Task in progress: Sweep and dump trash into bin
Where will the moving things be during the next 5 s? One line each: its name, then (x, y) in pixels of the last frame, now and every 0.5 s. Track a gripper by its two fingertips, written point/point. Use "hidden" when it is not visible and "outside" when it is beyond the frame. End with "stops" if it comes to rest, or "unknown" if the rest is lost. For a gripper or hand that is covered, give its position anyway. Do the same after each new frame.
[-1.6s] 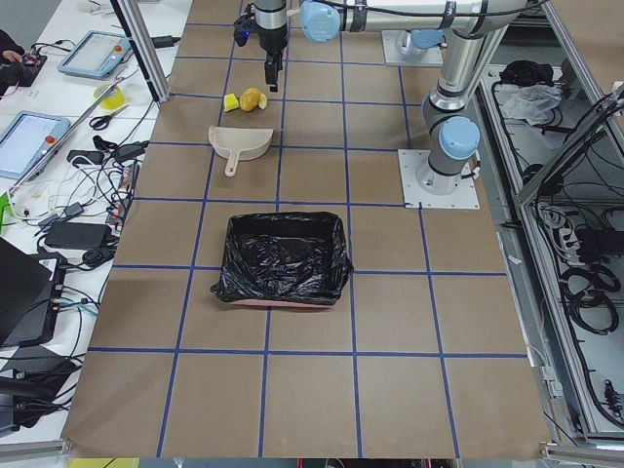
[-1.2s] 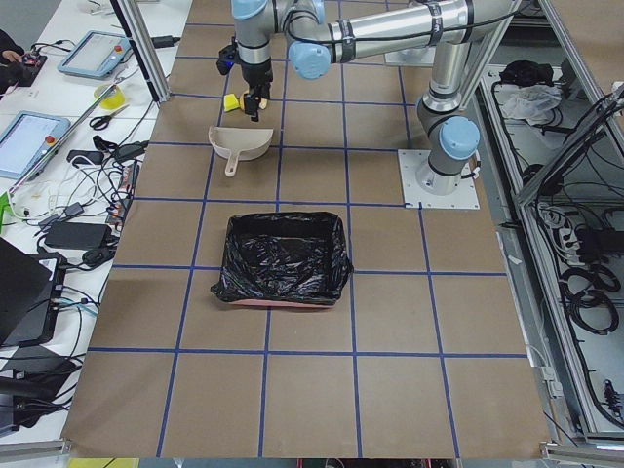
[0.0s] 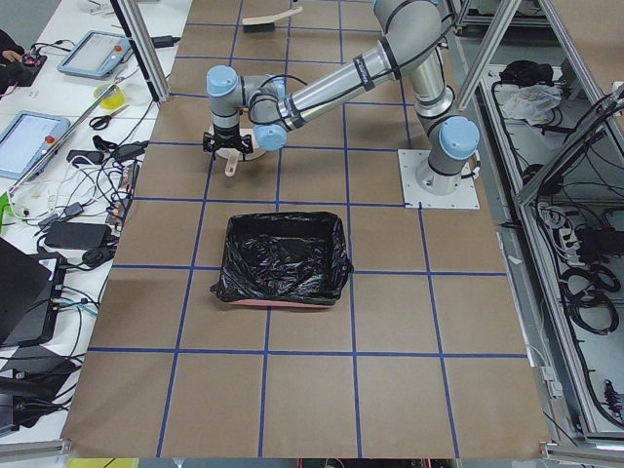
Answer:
beige hand brush with black bristles: (265, 21) (265, 21) (265, 21) (265, 21) (265, 21) (262, 23) (257, 24) (254, 34) (253, 48) hidden hidden
robot's left gripper: (216, 159)/(243, 160) (220, 162)/(245, 164) (221, 164)/(245, 165) (227, 165)/(239, 166) stops
robot's right gripper: (294, 4)/outside (291, 13)/(283, 3) (294, 19)/(286, 10) (295, 20)/(287, 12) (294, 21)/(289, 15) (292, 20)/(290, 17) (288, 17)/(286, 14) (280, 34)/(279, 31) (284, 57)/(285, 53) (287, 74)/(288, 70) (289, 83)/(289, 79)

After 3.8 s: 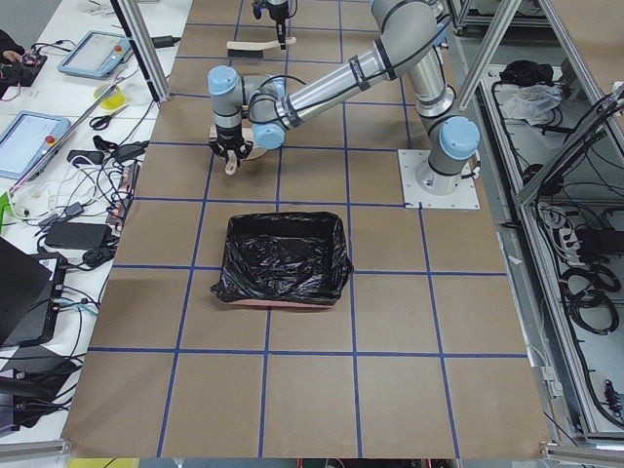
beige dustpan: (241, 143) (241, 143) (241, 143) (242, 142) (242, 142) (242, 142) (241, 141) (240, 139) (239, 141) (241, 149) (245, 162)
beige hand brush with black bristles: (253, 48) hidden hidden hidden hidden hidden hidden hidden hidden hidden (257, 6)
orange-brown potato-shaped item: hidden hidden hidden hidden hidden hidden (244, 133) (243, 132) (244, 133) (247, 142) (251, 154)
robot's left gripper: (229, 164)/(238, 165) (229, 165)/(238, 166) (229, 164)/(238, 164) (229, 163)/(238, 164) (229, 162)/(238, 163) (229, 162)/(238, 163) (229, 162)/(238, 163) (229, 161)/(238, 162) (228, 158)/(237, 159) (231, 161)/(241, 161) (236, 189)/(247, 189)
robot's right gripper: (283, 51)/(283, 47) (287, 69)/(287, 66) (288, 81)/(289, 77) (288, 87)/(288, 83) (285, 101)/(286, 97) (288, 119)/(289, 115) (293, 128)/(294, 124) (288, 119)/(290, 115) (282, 94)/(284, 89) (279, 38)/(280, 34) (288, 7)/(288, 3)

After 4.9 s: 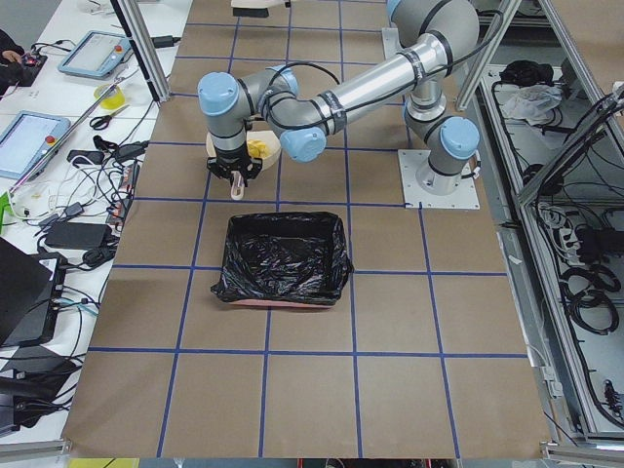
beige dustpan: (243, 156) (259, 198) (276, 239) (284, 264) (270, 241) (258, 212) (246, 172) (235, 132) (239, 133) (245, 139) (245, 140)
beige hand brush with black bristles: (256, 6) (257, 9) (258, 12) (259, 15) (262, 18) (264, 21) stops
orange-brown potato-shaped item: (250, 149) (260, 187) (270, 225) (276, 253) (272, 249) stops
pale crescent-shaped food piece: (260, 148) (272, 186) (285, 223) (296, 250) (307, 250) (314, 250) stops
robot's left gripper: (234, 183)/(245, 183) (248, 233)/(261, 233) (255, 268)/(270, 269) (246, 283)/(261, 285) (228, 262)/(242, 265) (217, 224)/(230, 228) (217, 180)/(229, 181) (224, 150)/(234, 150) (227, 158)/(237, 158) (232, 160)/(241, 160) (231, 160)/(244, 161)
robot's right gripper: (287, 10)/(288, 6) (288, 4)/(289, 0) (284, 12)/(285, 9) (284, 17)/(284, 14) (288, 21)/(288, 18) (289, 22)/(289, 19) (288, 22)/(289, 16) (285, 2)/outside outside outside outside

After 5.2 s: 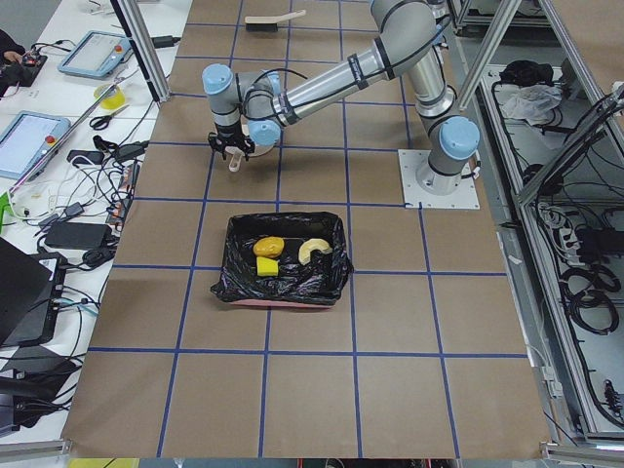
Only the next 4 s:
robot's left gripper: (227, 159)/(246, 160) (227, 144)/(254, 144) (248, 117)/(277, 111) (274, 106)/(301, 95) (283, 104)/(296, 84) (289, 96)/(290, 74) (290, 84)/(290, 63) (291, 82)/(291, 61) (289, 86)/(289, 67)

